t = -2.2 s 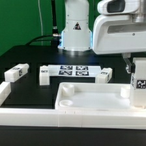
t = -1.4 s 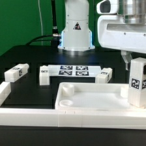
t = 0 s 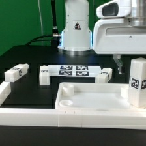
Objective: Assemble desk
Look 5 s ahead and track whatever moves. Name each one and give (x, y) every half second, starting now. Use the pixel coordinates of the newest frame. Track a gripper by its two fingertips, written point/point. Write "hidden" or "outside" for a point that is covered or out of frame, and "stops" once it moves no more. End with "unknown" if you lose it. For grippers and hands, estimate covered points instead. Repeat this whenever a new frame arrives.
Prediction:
gripper: (127, 73)/outside (130, 74)/outside (135, 74)/outside (139, 74)/outside (136, 74)/outside (134, 73)/outside (133, 72)/(145, 75) (127, 71)/outside (127, 74)/outside (128, 75)/outside (129, 77)/outside

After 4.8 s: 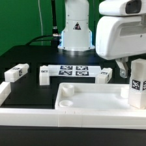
gripper: (129, 76)/outside (135, 75)/(145, 72) (134, 75)/outside (133, 74)/outside (134, 73)/outside (133, 73)/outside (128, 73)/outside (129, 74)/outside (130, 76)/outside (136, 75)/outside (134, 75)/outside

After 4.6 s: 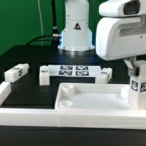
gripper: (137, 75)/outside (133, 75)/outside (132, 74)/outside (133, 73)/(145, 75) (127, 72)/outside (126, 74)/outside (127, 76)/outside (129, 77)/outside (136, 76)/outside (135, 76)/outside (131, 75)/(145, 75)

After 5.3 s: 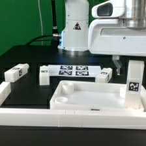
white desk leg: (135, 84) (135, 84) (135, 84) (135, 84) (135, 84) (130, 84) (125, 83) (119, 83) (116, 83) stops
white desk top: (99, 98) (99, 98) (99, 98) (99, 98) (99, 98) (95, 94) (92, 90) (90, 91) (90, 95) stops
gripper: (129, 75)/(143, 76) (121, 75)/outside (125, 76)/outside (128, 77)/outside (129, 78)/(145, 71) (129, 79)/(141, 71) (129, 77)/(135, 74) (124, 77)/(132, 74) (125, 77)/(140, 71) (122, 53)/(141, 49) (112, 43)/(133, 41)

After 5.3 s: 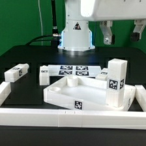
gripper: (112, 43)/(133, 41) (104, 36)/(126, 35) (101, 38)/(124, 37) (92, 44)/(118, 43) (93, 48)/(117, 48) (93, 58)/(116, 59) (88, 60)/(110, 62) (85, 59)/(106, 63) (83, 63)/(103, 67) (88, 69)/(108, 72) (89, 69)/(110, 73)

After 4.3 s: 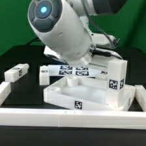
white desk leg: (104, 76) (104, 76) (104, 76) (104, 76) (104, 76) (104, 76) (104, 76) (102, 72) (100, 62) (96, 58) (91, 59)
gripper: (83, 67)/(103, 71) (89, 69)/(110, 72) (92, 74)/(113, 74) (91, 75)/(113, 75) (91, 76)/(111, 77) (90, 77)/(110, 79) (95, 77)/(107, 79) (96, 76)/(106, 76) (92, 57)/(102, 56) (89, 60)/(99, 58) (83, 51)/(95, 48)

